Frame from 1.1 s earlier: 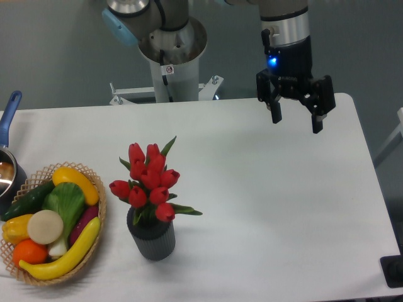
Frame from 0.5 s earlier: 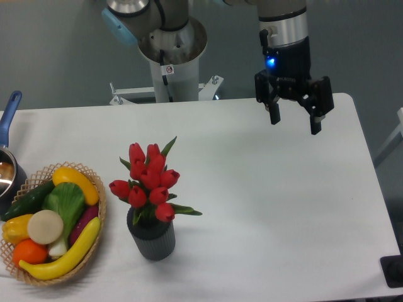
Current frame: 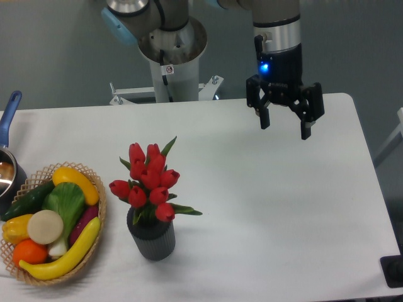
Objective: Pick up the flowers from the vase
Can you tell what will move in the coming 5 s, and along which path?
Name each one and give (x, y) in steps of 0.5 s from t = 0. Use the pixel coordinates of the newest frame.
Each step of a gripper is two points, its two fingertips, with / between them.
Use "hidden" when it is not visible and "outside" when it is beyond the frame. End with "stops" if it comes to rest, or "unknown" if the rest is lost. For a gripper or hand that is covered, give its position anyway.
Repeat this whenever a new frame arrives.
red tulip bouquet: (151, 186) (151, 186) (151, 186) (151, 186) (151, 186) (151, 186) (151, 186) (151, 186) (150, 186) (145, 187) (140, 191)
gripper: (302, 138)/(265, 128) (286, 147)/(248, 136) (257, 151)/(224, 138) (225, 163)/(194, 146) (205, 179)/(174, 157) (185, 187)/(157, 162) (179, 195)/(153, 168) (172, 203)/(146, 175) (164, 210)/(140, 181) (157, 215)/(133, 185) (153, 222)/(131, 191)

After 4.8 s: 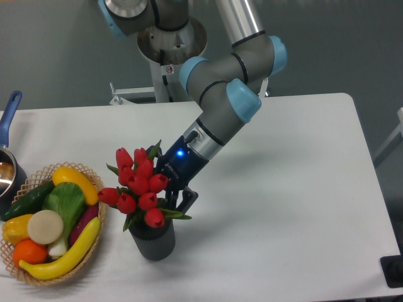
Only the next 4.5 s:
red tulip bouquet: (140, 191) (139, 191) (136, 192) (133, 194) (139, 185) (150, 162) (172, 141) (208, 126) (251, 121) (293, 115)
gripper: (154, 220)/(132, 190) (148, 222)/(127, 192) (139, 216)/(128, 200) (143, 216)/(132, 201) (144, 209)/(132, 194) (151, 190)/(135, 173) (168, 177)/(149, 159) (200, 164)/(179, 146) (263, 156)/(241, 141) (284, 152)/(261, 138)

